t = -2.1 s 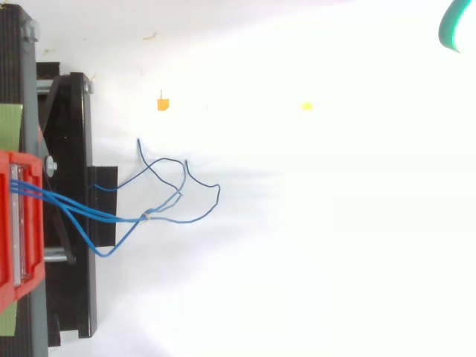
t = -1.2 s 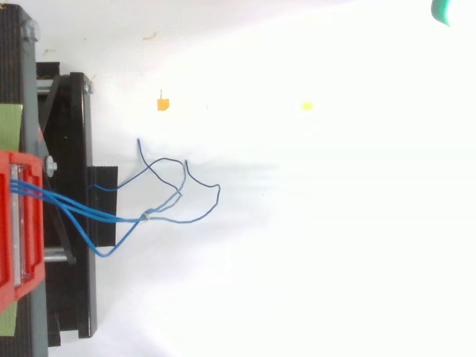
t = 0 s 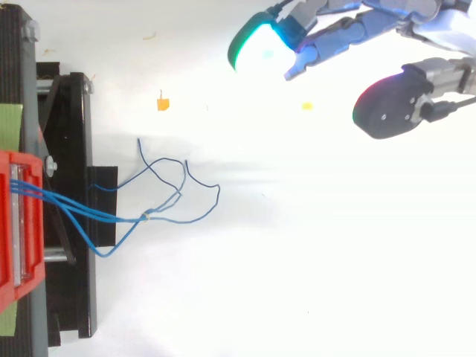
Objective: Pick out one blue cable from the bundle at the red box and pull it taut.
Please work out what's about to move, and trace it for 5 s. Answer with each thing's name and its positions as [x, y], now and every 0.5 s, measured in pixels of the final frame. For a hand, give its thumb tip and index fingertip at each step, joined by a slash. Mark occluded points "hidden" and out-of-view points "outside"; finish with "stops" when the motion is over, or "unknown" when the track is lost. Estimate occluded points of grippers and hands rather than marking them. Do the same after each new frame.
blue cable: [138, 219] [138, 219] [138, 219] [138, 219] [138, 219] [138, 219] [137, 221] [137, 224] [137, 228] [138, 234] [137, 234]
blue cable: [141, 219] [141, 219] [141, 219] [141, 219] [141, 219] [141, 219] [141, 221] [141, 225] [141, 229] [141, 234] [141, 234]
blue cable with a sharp bend: [135, 227] [135, 227] [135, 227] [135, 227] [135, 227] [135, 227] [134, 229] [134, 233] [134, 237] [135, 243] [134, 243]
robot hand: [355, 123]/[252, 77] [281, 151]/[200, 100] [239, 169]/[171, 123] [200, 193]/[136, 158] [191, 204]/[127, 177] [185, 213]/[117, 184] [181, 226]/[113, 195] [178, 242]/[113, 208] [175, 254]/[116, 220] [169, 253]/[127, 228] [166, 251]/[128, 228]

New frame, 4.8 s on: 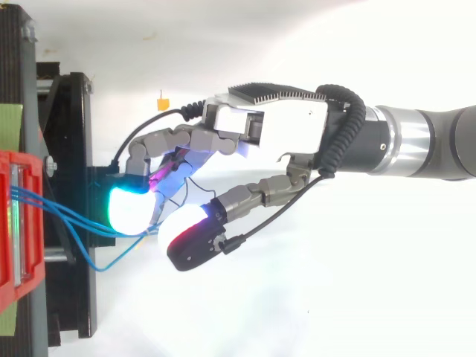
blue cable: [138, 235] [137, 233] [137, 233] [136, 238] [135, 251] [135, 266] [132, 266] [129, 270] [129, 278] [128, 287] [124, 292]
blue cable: [141, 235] [141, 234] [141, 234] [140, 239] [139, 252] [138, 268] [135, 268] [132, 272] [132, 280] [130, 288] [126, 294]
blue cable with a sharp bend: [135, 244] [133, 241] [132, 240] [132, 248] [131, 262] [130, 277] [127, 276] [124, 280] [123, 289] [122, 296] [118, 300]
robot hand: [167, 252]/[129, 230] [166, 250]/[126, 225] [163, 236]/[127, 218] [161, 257]/[120, 241] [157, 276]/[116, 261] [156, 293]/[116, 277] [161, 299]/[110, 278] [156, 303]/[106, 284] [155, 313]/[105, 293] [158, 322]/[107, 299] [144, 314]/[103, 303]

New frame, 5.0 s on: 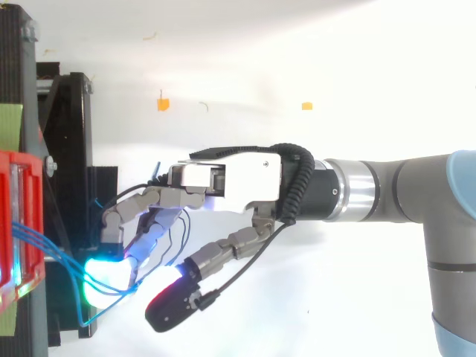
blue cable: [124, 292] [127, 288] [129, 286] [130, 284] [131, 279] [133, 266] [135, 242] [135, 234] [136, 226] [144, 216] [148, 210]
blue cable: [126, 294] [130, 291] [132, 289] [133, 287] [134, 283] [136, 270] [138, 245] [139, 237] [140, 228] [150, 219] [154, 216]
blue cable with a sharp bend: [118, 300] [121, 299] [125, 302] [128, 306] [131, 306] [133, 297] [134, 277] [135, 269] [135, 261] [147, 260] [153, 262]
robot hand: [144, 314]/[103, 303] [160, 322]/[107, 304] [162, 322]/[112, 305] [154, 316]/[119, 307] [154, 311]/[124, 305] [157, 298]/[128, 293] [155, 272]/[132, 271] [155, 262]/[135, 261] [155, 252]/[137, 251] [173, 249]/[155, 242] [183, 253]/[163, 241]

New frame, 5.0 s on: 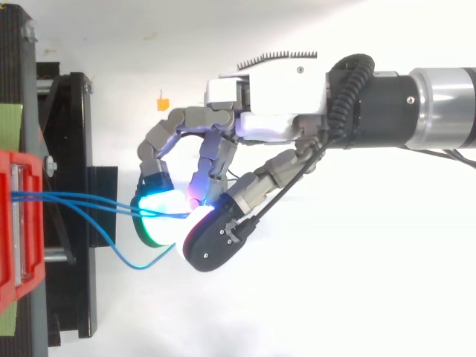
blue cable with a sharp bend: [153, 262] [155, 263] [156, 263] [160, 264] [162, 265] [161, 265] [159, 265] [157, 264] [158, 256] stops
robot hand: [183, 253]/[163, 241] [188, 257]/[168, 239] [189, 257]/[170, 238] [194, 258]/[176, 237] [196, 260]/[179, 237] [191, 255]/[175, 239] [184, 248]/[170, 240] [178, 241]/[164, 242] [169, 214]/[162, 237] [159, 194]/[160, 234] [163, 213]/[160, 234]

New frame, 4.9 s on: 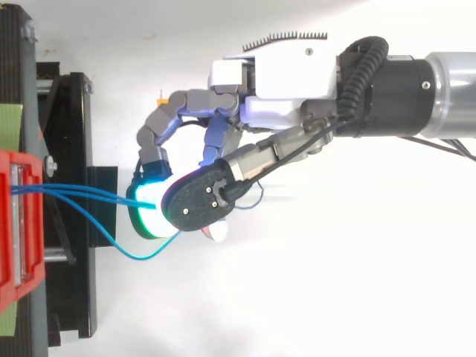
blue cable: [156, 208] [155, 214] [154, 219] [154, 224] [155, 224] [155, 226] [154, 229] [152, 233] [154, 241] [154, 243] [151, 245]
blue cable with a sharp bend: [156, 254] [156, 255] [155, 257] [155, 259] [155, 257] [156, 257] [156, 259] [156, 261] [159, 262] [159, 264] [154, 263]
robot hand: [162, 212]/[160, 234] [165, 218]/[159, 235] [168, 225]/[160, 235] [171, 231]/[162, 234] [170, 229]/[162, 236] [172, 233]/[163, 238] [178, 242]/[166, 239] [184, 251]/[169, 239] [191, 259]/[169, 238] [195, 263]/[173, 239] [198, 264]/[166, 241]

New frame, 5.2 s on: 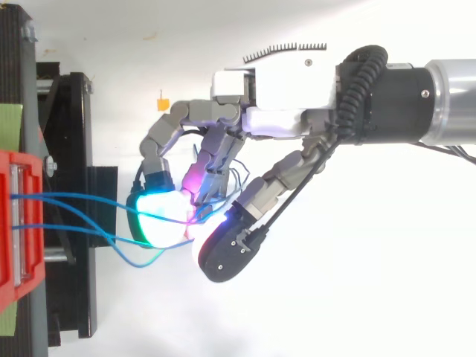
blue cable: [148, 215] [147, 215] [147, 215] [147, 216] [147, 214] [149, 212] [153, 214] [156, 214] [156, 214] [158, 213] [163, 213]
blue cable: [150, 246] [150, 248] [149, 249] [149, 251] [148, 253] [143, 263] [144, 263] [145, 263] [145, 262] [144, 263] [145, 267]
robot hand: [198, 263]/[160, 243] [187, 251]/[158, 243] [176, 238]/[156, 242] [167, 228]/[155, 241] [167, 230]/[155, 239] [170, 229]/[159, 236] [180, 233]/[170, 237] [187, 232]/[177, 235] [188, 231]/[178, 234] [189, 234]/[181, 234] [196, 235]/[186, 234]

